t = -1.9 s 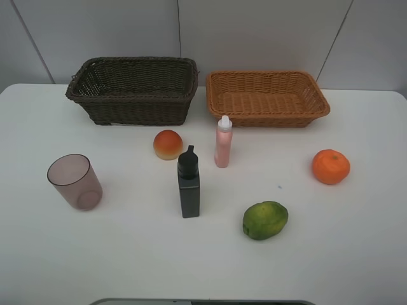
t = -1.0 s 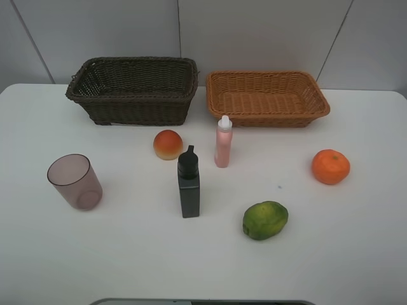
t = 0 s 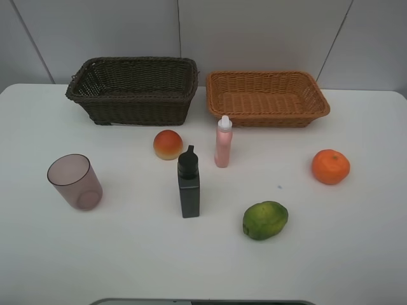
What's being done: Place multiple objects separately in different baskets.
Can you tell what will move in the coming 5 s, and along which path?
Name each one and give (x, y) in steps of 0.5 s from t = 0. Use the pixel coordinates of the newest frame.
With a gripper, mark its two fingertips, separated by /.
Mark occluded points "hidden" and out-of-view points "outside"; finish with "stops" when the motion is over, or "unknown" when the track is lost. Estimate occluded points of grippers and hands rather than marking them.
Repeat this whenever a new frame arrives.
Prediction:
gripper: outside outside outside (330, 140)/(380, 136) (326, 142)/(375, 138) (319, 145)/(367, 142) (313, 155)/(360, 153) (307, 166)/(354, 165) (306, 172)/(350, 170) (309, 173)/(350, 167) (310, 174)/(350, 168)

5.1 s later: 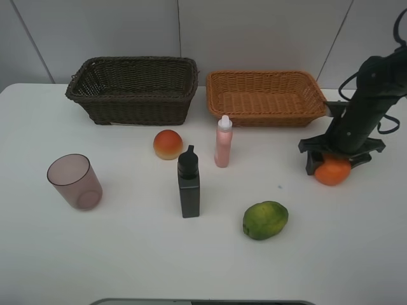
orange: (333, 168) (342, 129) (319, 87) (295, 80) (285, 89) (279, 93) (279, 88) stops
gripper: (310, 174)/(350, 168) (317, 139)/(361, 130) (296, 97)/(337, 86) (276, 87)/(311, 78) (266, 94)/(300, 89) (261, 96)/(298, 92) (263, 92)/(307, 86) (266, 139)/(296, 123) (270, 197)/(281, 170) (271, 232)/(271, 198) (269, 239)/(269, 202)

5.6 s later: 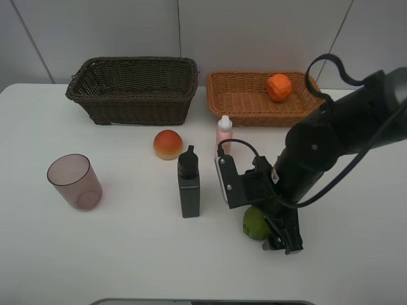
orange: (279, 88) (279, 88) (279, 88) (279, 88) hidden hidden (279, 88) hidden hidden hidden (298, 101)
green mango: (265, 220) (264, 217) (264, 213) (272, 182) (282, 136) (292, 91) (295, 84) (279, 88) (276, 89) (274, 90) (271, 91)
gripper: (267, 248)/(267, 207) (263, 241)/(267, 205) (262, 235)/(266, 201) (266, 203)/(277, 171) (268, 152)/(294, 130) (270, 102)/(310, 89) (276, 90)/(310, 83) (262, 93)/(293, 87) (257, 90)/(290, 85) (253, 87)/(288, 83) (249, 84)/(286, 80)

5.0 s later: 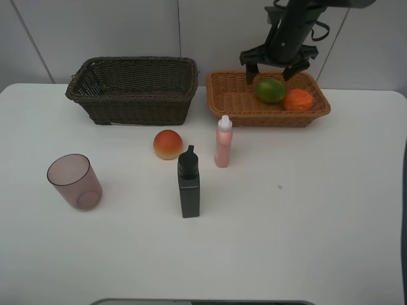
gripper: (249, 84)/(286, 80) (250, 88)/(290, 79) (258, 104)/(302, 91) (250, 132)/(295, 115) (224, 130)/(272, 119) (204, 127)/(251, 120) (200, 127)/(246, 121) (199, 136)/(243, 131) (203, 144)/(240, 139) (213, 145)/(230, 142) (214, 137)/(233, 134)

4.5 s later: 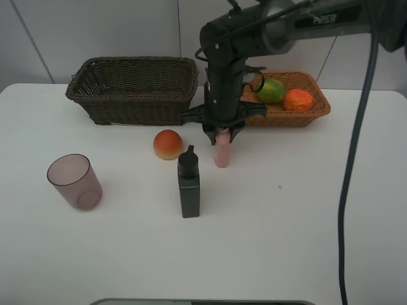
pink bottle with white cap: (223, 142) (224, 136) (227, 100) (204, 57) (168, 58) (154, 76) (151, 87) (146, 89) (142, 91) stops
gripper: (213, 145)/(230, 142) (214, 139)/(232, 135) (216, 103)/(237, 96) (192, 57)/(215, 48) (158, 56)/(178, 51) (144, 76)/(163, 73) (148, 83)/(172, 81) (154, 78)/(188, 77) (160, 72)/(203, 73) (180, 105)/(231, 97) (165, 146)/(225, 134)

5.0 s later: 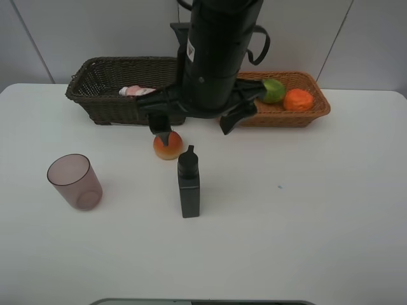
black bottle: (189, 183) (189, 183) (189, 183) (191, 183) (188, 169) (165, 78) (172, 39) (164, 58) (172, 72) (170, 74) (168, 75)
gripper: (165, 146)/(225, 134) (168, 167)/(226, 158) (162, 185)/(218, 177) (177, 184)/(202, 179) (174, 170)/(200, 165) (150, 78)/(180, 74) (160, 38)/(185, 35) (153, 58)/(175, 56) (163, 72)/(182, 70) (157, 66)/(187, 62) (153, 60)/(192, 54)

